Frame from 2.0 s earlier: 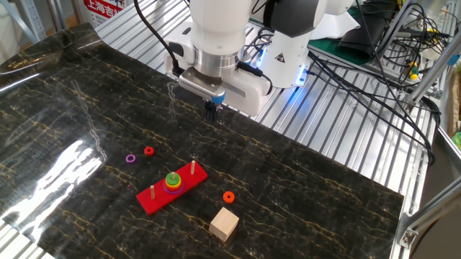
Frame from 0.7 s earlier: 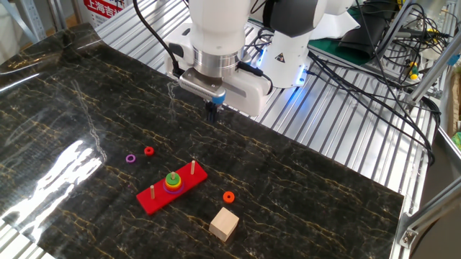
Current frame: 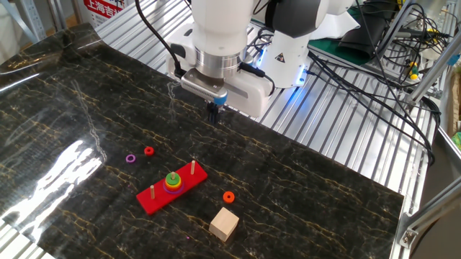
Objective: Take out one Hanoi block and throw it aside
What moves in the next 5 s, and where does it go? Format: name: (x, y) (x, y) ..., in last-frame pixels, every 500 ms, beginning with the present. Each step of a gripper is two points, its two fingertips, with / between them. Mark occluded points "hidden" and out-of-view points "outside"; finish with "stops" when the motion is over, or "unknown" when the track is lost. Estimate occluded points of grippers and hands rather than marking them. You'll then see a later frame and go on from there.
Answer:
gripper: (214, 121)/(214, 121) (214, 121)/(214, 121) (214, 121)/(214, 121) (213, 125)/(213, 125) (212, 126)/(212, 126) (208, 129)/(208, 129) (207, 131)/(207, 131) (205, 135)/(205, 135) (201, 141)/(201, 141) (199, 143)/(199, 143) (198, 144)/(198, 144)

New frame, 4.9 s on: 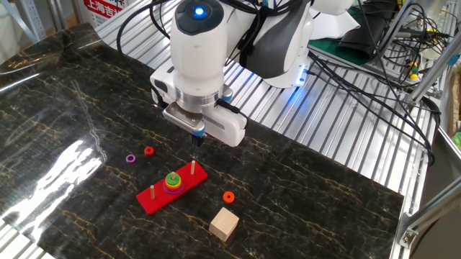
gripper: (198, 144)/(198, 144) (198, 144)/(198, 144) (198, 144)/(198, 144) (198, 145)/(198, 145) (198, 146)/(198, 146) (198, 146)/(198, 146) (198, 146)/(198, 146) (198, 146)/(198, 146) (198, 147)/(198, 147) (194, 146)/(194, 146) (189, 149)/(189, 149)

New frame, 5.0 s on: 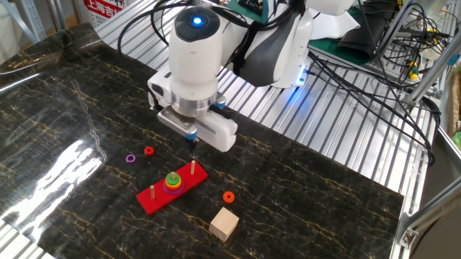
gripper: (189, 149)/(189, 149) (185, 149)/(185, 149) (185, 149)/(185, 149) (185, 149)/(185, 149) (184, 148)/(184, 148) (184, 148)/(184, 148) (184, 148)/(184, 148) (180, 153)/(180, 153) (174, 168)/(174, 168) (169, 174)/(169, 174) (171, 177)/(171, 177)

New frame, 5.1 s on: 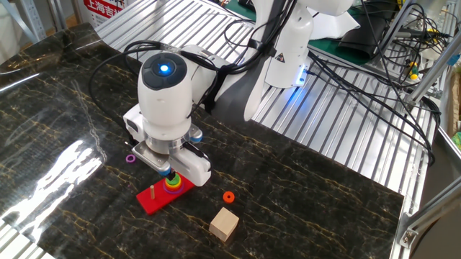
gripper: (171, 177)/(171, 177) (171, 177)/(171, 177) (171, 177)/(171, 177) (159, 169)/(183, 186) (159, 167)/(185, 186) (160, 166)/(185, 187) (161, 168)/(185, 188) stops

